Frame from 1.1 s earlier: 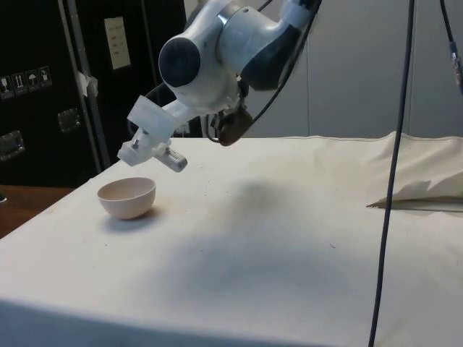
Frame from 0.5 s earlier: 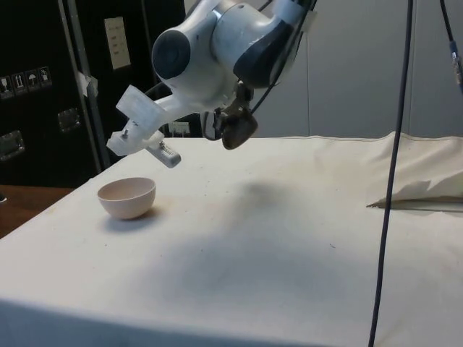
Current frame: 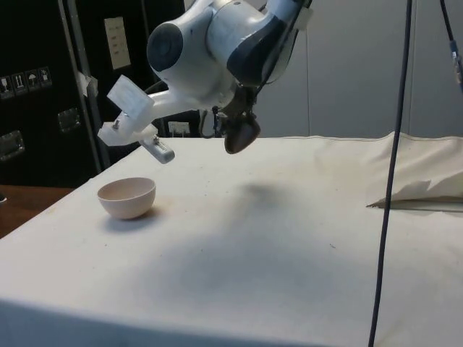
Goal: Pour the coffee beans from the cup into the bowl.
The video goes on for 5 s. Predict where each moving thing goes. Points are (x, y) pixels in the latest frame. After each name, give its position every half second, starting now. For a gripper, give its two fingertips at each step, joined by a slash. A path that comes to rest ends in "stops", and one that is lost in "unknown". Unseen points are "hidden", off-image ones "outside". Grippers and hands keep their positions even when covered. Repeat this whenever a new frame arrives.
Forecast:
small brown cup: (242, 135) (243, 142) (244, 149) (245, 156) (244, 162) (243, 167) (244, 170) (245, 173) (249, 176) (255, 178) (255, 178)
black two-finger gripper: (249, 124)/(255, 119) (250, 129)/(257, 125) (252, 135)/(260, 132) (254, 143)/(261, 140) (254, 151)/(262, 147) (254, 157)/(262, 154) (256, 161)/(263, 158) (257, 165)/(264, 162) (254, 169)/(269, 162) (243, 168)/(274, 152) (237, 160)/(274, 142)

